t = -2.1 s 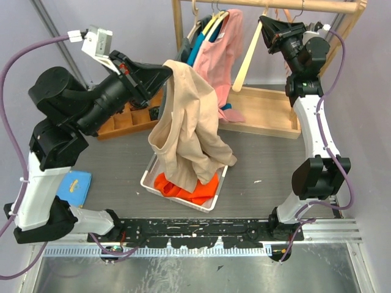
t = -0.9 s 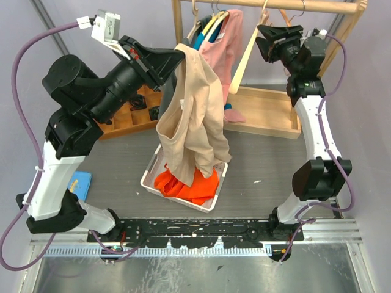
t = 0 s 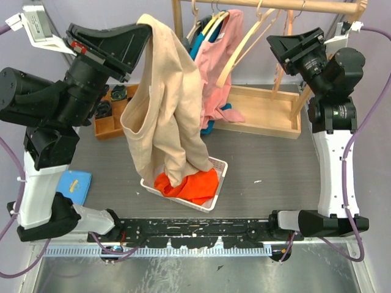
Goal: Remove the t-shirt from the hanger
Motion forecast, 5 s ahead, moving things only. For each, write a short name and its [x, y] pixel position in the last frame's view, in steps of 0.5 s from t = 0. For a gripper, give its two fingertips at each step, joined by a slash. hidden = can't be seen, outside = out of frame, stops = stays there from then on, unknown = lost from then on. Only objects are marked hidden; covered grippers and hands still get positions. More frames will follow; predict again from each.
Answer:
beige t-shirt: [165, 107] [172, 136] [177, 152] [182, 165] [185, 171] [187, 173] [189, 174] stops
pale wooden hanger: [248, 40] [245, 43] [247, 44] [251, 45] [252, 46] [254, 48] [258, 48] [259, 48] [259, 48] [256, 48] [254, 48]
orange notched hanger: [283, 51] [282, 51] [283, 51] [284, 51] [285, 50] [289, 49] [293, 48] [294, 48] [290, 49] [291, 49] [294, 49]
robot's left gripper: [149, 22]/[149, 22] [170, 81]/[170, 81] [175, 117]/[175, 117] [176, 141]/[176, 141] [174, 161]/[174, 161] [177, 170]/[177, 170] [184, 179]/[184, 179] [196, 184]/[196, 184] [189, 171]/[200, 175] [176, 160]/[192, 164] [155, 130]/[175, 134]
robot's right gripper: [270, 38]/[274, 46] [273, 48]/[279, 55] [273, 55]/[279, 61] [271, 56]/[278, 62] [270, 57]/[277, 62] [270, 58]/[277, 64] [271, 61]/[277, 67] [276, 59]/[283, 65] [268, 50]/[274, 57] [255, 32]/[260, 39] [226, 30]/[231, 38]

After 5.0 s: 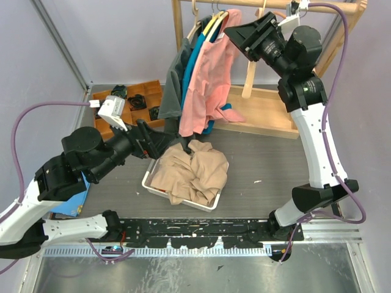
pink t-shirt: [213, 76] [213, 76] [213, 76] [213, 76] [212, 76] [212, 76] [213, 74] [213, 74] [215, 73] [221, 76] [227, 80]
cream hanger with metal hook: [214, 40] [214, 40] [214, 40] [214, 40] [214, 40] [213, 40] [213, 38] [213, 38] [216, 37] [223, 41] [231, 47]
orange notched hanger: [294, 49] [295, 49] [296, 50] [290, 50] [292, 50] [290, 50] [286, 49] [286, 48] [288, 47] [287, 47] [283, 48]
robot's left gripper: [154, 129]/[175, 134] [153, 126]/[175, 132] [152, 123]/[175, 129] [151, 122]/[174, 129] [148, 122]/[171, 128] [147, 121]/[170, 128] [145, 121]/[168, 127] [147, 120]/[171, 128] [147, 118]/[171, 126] [146, 114]/[170, 121] [147, 113]/[172, 119]
robot's right gripper: [225, 30]/[231, 37] [211, 28]/[217, 36] [213, 23]/[219, 32] [210, 29]/[215, 36] [209, 30]/[212, 36] [209, 31]/[211, 34] [209, 32]/[209, 33] [210, 32]/[211, 32] [214, 27]/[215, 28] [225, 32]/[225, 32] [235, 35]/[235, 36]

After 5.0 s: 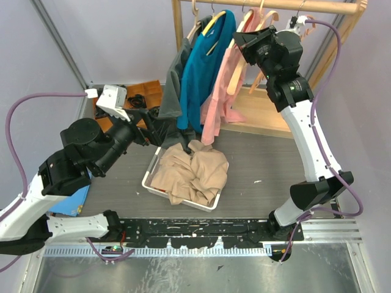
pink t-shirt: [227, 81] [225, 86] [230, 91] [232, 94] [234, 97] [230, 108] [232, 98] [235, 96] [236, 102] [231, 113] [230, 117]
pale wooden hanger: [250, 46] [251, 47] [254, 48] [257, 48] [260, 48] [259, 48] [261, 48] [261, 48] [260, 48] stops
cream hanger with metal hook: [232, 47] [231, 55] [239, 64] [243, 67] [246, 70] [243, 81] [246, 74] [251, 71] [254, 76] [246, 88] [245, 92]
robot's left gripper: [147, 111]/[172, 117] [151, 93]/[179, 99] [168, 77]/[197, 83] [186, 62]/[214, 69] [195, 48]/[222, 54] [203, 54]/[229, 60] [196, 60]/[221, 66] [183, 63]/[208, 68] [188, 62]/[212, 68] [207, 62]/[230, 67] [212, 55]/[235, 60]
robot's right gripper: [234, 36]/[235, 36] [229, 49]/[229, 49] [239, 54]/[239, 54] [244, 59]/[244, 60] [250, 58]/[250, 58] [243, 74]/[243, 75] [243, 69]/[243, 69] [260, 54]/[260, 54] [254, 69]/[254, 70] [246, 78]/[246, 79] [245, 83]/[245, 83]

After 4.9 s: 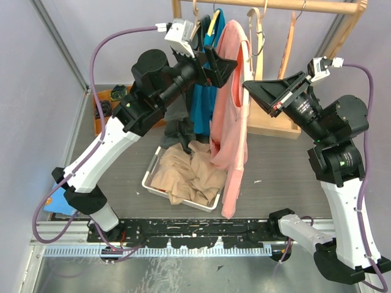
pink t-shirt: [230, 117] [231, 119] [231, 119] [229, 119] [230, 115] [233, 110] [234, 106] [235, 102] [236, 99] stops
pale wooden hanger: [257, 48] [257, 48] [258, 48] [258, 48] [258, 48] [259, 48] [261, 48] stops
cream hanger with metal hook: [245, 92] [245, 93] [246, 92] [242, 91] [243, 87] [244, 84] [245, 80] [246, 77] [246, 73] stops
robot's left gripper: [211, 55]/[235, 60] [215, 56]/[239, 60] [230, 59]/[230, 59] [220, 76]/[220, 76] [205, 82]/[222, 87] [195, 91]/[210, 100] [193, 130]/[204, 141] [201, 141]/[216, 154] [204, 140]/[220, 151] [204, 133]/[219, 143] [215, 142]/[215, 142]
robot's right gripper: [245, 82]/[245, 82] [246, 84]/[245, 85] [246, 83]/[246, 84] [245, 80]/[245, 80] [244, 73]/[244, 73] [249, 69]/[249, 70] [251, 63]/[251, 64] [253, 59]/[253, 59] [253, 56]/[253, 57] stops

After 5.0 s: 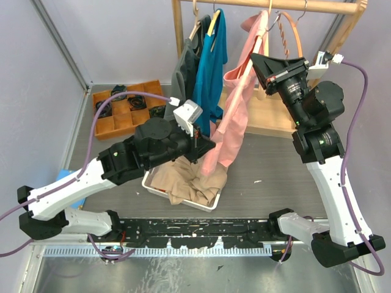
pink t-shirt: [236, 99] [230, 107] [232, 102] [235, 101] [234, 101] [234, 102] [233, 105] [233, 108] [236, 109] [239, 110] [234, 117]
cream hanger with metal hook: [246, 72] [245, 67] [244, 64] [248, 65] [249, 65] [249, 64] [244, 65] [242, 73] [246, 89] [250, 104] [245, 116]
robot's left gripper: [214, 143]/[214, 143] [197, 164]/[197, 164] [190, 159]/[203, 170] [197, 130]/[216, 145] [209, 123]/[223, 132] [214, 130]/[214, 130] [210, 150]/[210, 150] [216, 155]/[216, 155] [202, 153]/[212, 159] [173, 116]/[195, 125] [210, 97]/[234, 112]
robot's right gripper: [253, 55]/[253, 55] [249, 52]/[249, 52] [249, 46]/[249, 47] [255, 49]/[255, 49] [256, 49]/[256, 49] [257, 49]/[257, 49] [250, 48]/[250, 49] [248, 50]/[248, 50] [256, 53]/[256, 53] [255, 84]/[255, 84] [246, 100]/[245, 100]

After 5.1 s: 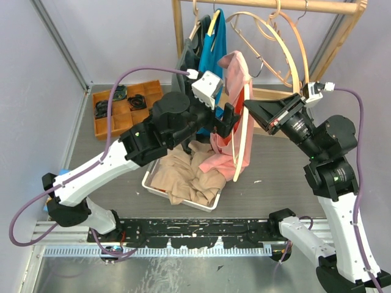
pink t-shirt: [233, 119] [233, 121] [234, 121] [235, 121] [233, 123] [230, 125] [222, 128] [205, 130] [189, 134] [171, 132] [156, 128]
pale wooden hanger: [271, 45] [271, 45] [272, 46] [273, 46] [272, 46] [272, 46] [271, 46] [270, 46] [268, 48] [264, 48] [260, 48]
cream hanger with metal hook: [243, 119] [244, 123] [246, 126] [248, 128] [252, 125] [257, 122] [246, 94] [236, 75] [235, 56] [234, 47] [233, 43]
robot's left gripper: [215, 98]/[239, 114] [218, 85]/[242, 99] [235, 91]/[236, 91] [236, 65]/[236, 65] [225, 59]/[225, 59] [218, 63]/[218, 63] [199, 85]/[199, 85] [171, 97]/[171, 97] [153, 100]/[153, 100] [131, 80]/[131, 80] [126, 64]/[126, 64]
robot's right gripper: [245, 101]/[245, 102] [248, 106]/[248, 107] [249, 109]/[249, 110] [250, 115]/[249, 116] [259, 129]/[259, 129] [264, 126]/[264, 126] [250, 84]/[250, 85] [236, 67]/[236, 67] [241, 42]/[241, 42] [239, 33]/[239, 33] [238, 30]/[238, 31]

